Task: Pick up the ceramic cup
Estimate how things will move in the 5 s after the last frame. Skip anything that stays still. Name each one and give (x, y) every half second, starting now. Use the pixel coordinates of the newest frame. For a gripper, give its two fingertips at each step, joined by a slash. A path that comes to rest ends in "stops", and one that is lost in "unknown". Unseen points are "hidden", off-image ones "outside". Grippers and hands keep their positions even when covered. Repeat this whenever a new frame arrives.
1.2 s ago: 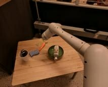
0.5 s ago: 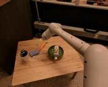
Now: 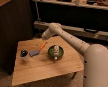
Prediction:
robot's right gripper: (42, 39)/(37, 46) (42, 39)/(37, 46) (41, 39)/(37, 47) (35, 43)/(34, 53) (33, 47)/(34, 57) (32, 49)/(32, 58) (29, 52)/(30, 60) (28, 52)/(29, 61) (25, 52)/(27, 61) (24, 52)/(26, 61) (23, 55)/(25, 60)

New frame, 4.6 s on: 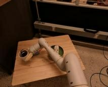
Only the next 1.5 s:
white ceramic cup with dark contents: (24, 55) (24, 55) (23, 53) (22, 51)
robot's right gripper: (24, 53)/(26, 61) (24, 55)/(24, 59) (24, 55)/(24, 56) (24, 53)/(24, 54)

